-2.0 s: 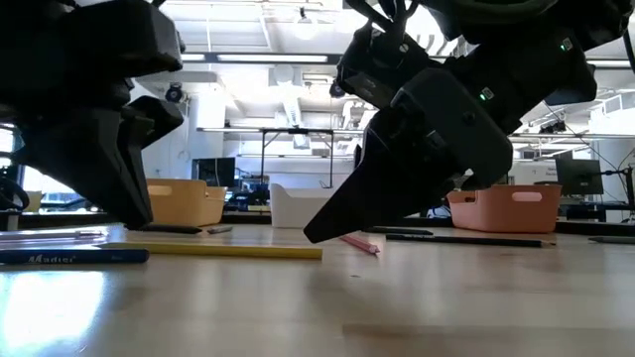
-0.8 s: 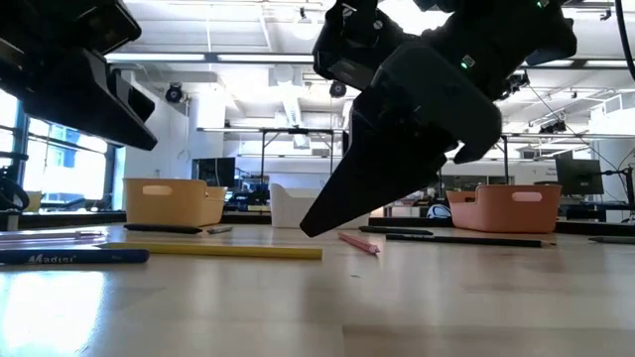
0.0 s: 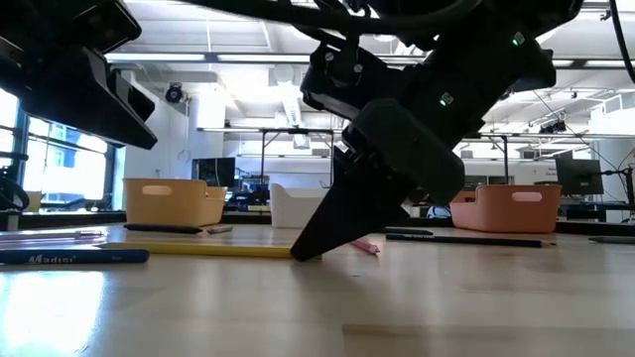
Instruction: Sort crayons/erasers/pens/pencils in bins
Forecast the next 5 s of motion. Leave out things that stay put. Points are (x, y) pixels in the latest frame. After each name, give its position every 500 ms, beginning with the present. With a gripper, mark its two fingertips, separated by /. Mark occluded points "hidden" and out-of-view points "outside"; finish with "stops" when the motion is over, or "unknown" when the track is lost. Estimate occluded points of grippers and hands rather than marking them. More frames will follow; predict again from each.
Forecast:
yellow pencil: (205, 250) (202, 250) (201, 248) (211, 233) (201, 221) (192, 209) (193, 209) (213, 189) (245, 166) (279, 144) (308, 157)
robot's left gripper: (163, 153)/(163, 153) (128, 192)/(113, 192) (117, 216)/(88, 223) (131, 209)/(107, 217) (146, 198)/(121, 209) (152, 227)/(133, 238) (152, 232)/(151, 233) (162, 222)/(162, 223) (228, 159)/(228, 159) (260, 145)/(260, 145) (296, 175)/(296, 175)
robot's right gripper: (302, 265)/(306, 258) (303, 262)/(303, 261) (299, 256)/(299, 256) (292, 240)/(292, 240) (278, 226)/(279, 226) (275, 222)/(275, 222) (274, 221)/(275, 221) (294, 148)/(302, 152) (374, 173)/(371, 173) (367, 169)/(366, 169) (367, 170)/(367, 170)

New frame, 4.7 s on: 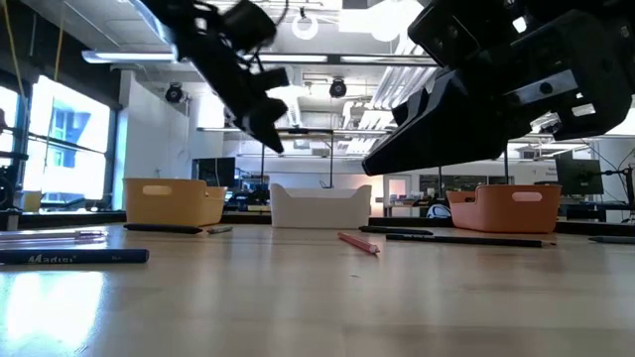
yellow pencil: (293, 135) (318, 171) hidden hidden hidden hidden hidden hidden hidden hidden hidden
robot's left gripper: (277, 147)/(277, 147) (300, 185)/(300, 185) (305, 193)/(305, 193) (304, 193)/(306, 194) (302, 159)/(306, 160) (294, 117)/(294, 117) (262, 82)/(262, 82) (261, 87)/(261, 87) stops
robot's right gripper: (366, 169)/(366, 169) (368, 171)/(368, 171) (369, 169)/(369, 169) (369, 169)/(369, 169) (369, 170)/(369, 170) (372, 176)/(372, 176) (485, 154)/(485, 154) (570, 202)/(570, 202) (587, 220)/(583, 215) (612, 242)/(606, 236) (613, 243)/(611, 242)

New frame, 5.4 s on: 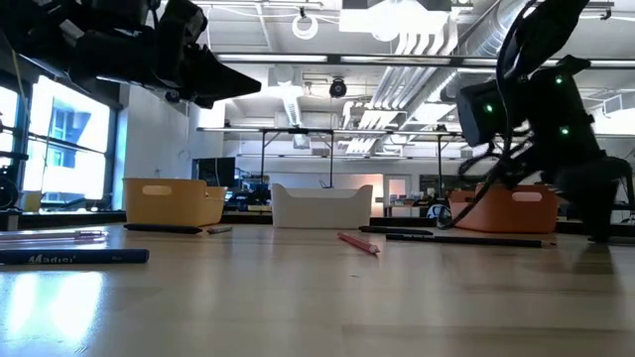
gray crayon: (616, 240) (538, 181) (460, 122) (382, 63) (381, 60) (380, 57) (347, 69) (287, 100) (220, 150) hidden hidden
robot's left gripper: (261, 87)/(261, 87) (261, 88)/(261, 88) (284, 101)/(284, 100) (336, 77)/(335, 67) (383, 76)/(385, 66) (386, 73)/(386, 72) (374, 104)/(375, 103) (268, 116)/(268, 117) (201, 164)/(202, 164) (190, 192)/(191, 193) (189, 201)/(191, 203)
robot's right gripper: (603, 241)/(602, 240) (519, 199)/(519, 199) (404, 93)/(404, 94) (384, 29)/(384, 30) (384, 9)/(384, 11) (384, 10)/(384, 12) outside/(391, 9) (416, 48)/(417, 52) (422, 84)/(422, 84) stops

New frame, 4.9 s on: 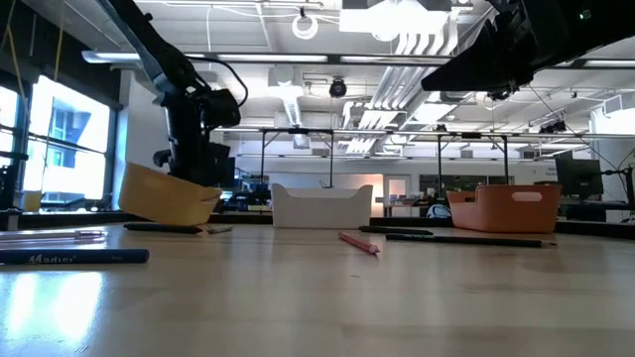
black pen: (396, 231) (396, 231) (396, 231) (396, 231) (396, 231) (396, 231) (396, 231) (396, 231) (396, 231) (393, 231) (434, 200)
blue crayon: (65, 256) (65, 256) (65, 256) (65, 256) (65, 256) (65, 256) (65, 256) (65, 256) (66, 256) (74, 254) (91, 250)
robot's left gripper: (189, 201)/(191, 202) (187, 193)/(191, 196) (202, 131)/(204, 132) (182, 126)/(182, 126) (177, 172)/(177, 172) (253, 131)/(253, 131) (235, 92)/(235, 92) (235, 96)/(235, 96) (234, 101)/(234, 101) stops
robot's right gripper: (422, 84)/(422, 84) (422, 84)/(422, 84) (422, 84)/(422, 84) (423, 89)/(423, 89) (424, 92)/(424, 92) (427, 112)/(427, 112) (408, 153)/(409, 153) (408, 182)/(410, 182) (406, 232)/(414, 230) (408, 237)/(410, 236) (436, 187)/(437, 187)

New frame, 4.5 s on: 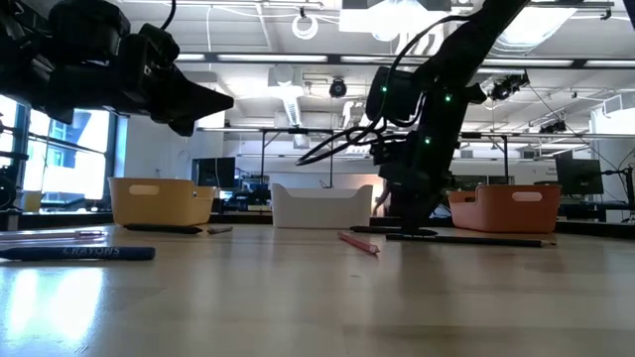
black pen: (393, 231) (434, 200) (476, 169) (487, 172) (490, 185) (493, 197) (494, 194) (495, 199) (495, 200) hidden hidden
blue crayon: (74, 254) (91, 250) (107, 246) (119, 243) (130, 240) (141, 238) stops
robot's right gripper: (408, 237)/(410, 236) (436, 187)/(437, 187) (494, 153)/(496, 152) (513, 199)/(515, 198) (503, 204)/(506, 203) (499, 210)/(502, 209) (507, 186)/(509, 184) (512, 201)/(514, 200) (509, 204)/(516, 201) (495, 161)/(496, 160) (442, 116)/(442, 116)

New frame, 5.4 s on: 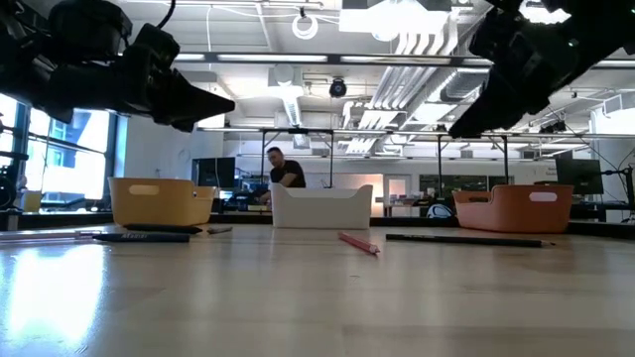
black pencil: (470, 240) (470, 240) (470, 240) (470, 240) (467, 235) (450, 203) (393, 151) (338, 155) hidden hidden hidden
robot's right gripper: (451, 133)/(450, 134) (507, 206)/(505, 205) (532, 242)/(529, 239) (531, 248)/(530, 247) (529, 248)/(528, 248) (508, 216)/(508, 216) (426, 143)/(426, 143) (356, 155)/(356, 155) (349, 196)/(349, 196) (354, 200)/(354, 200) (352, 191)/(355, 191)

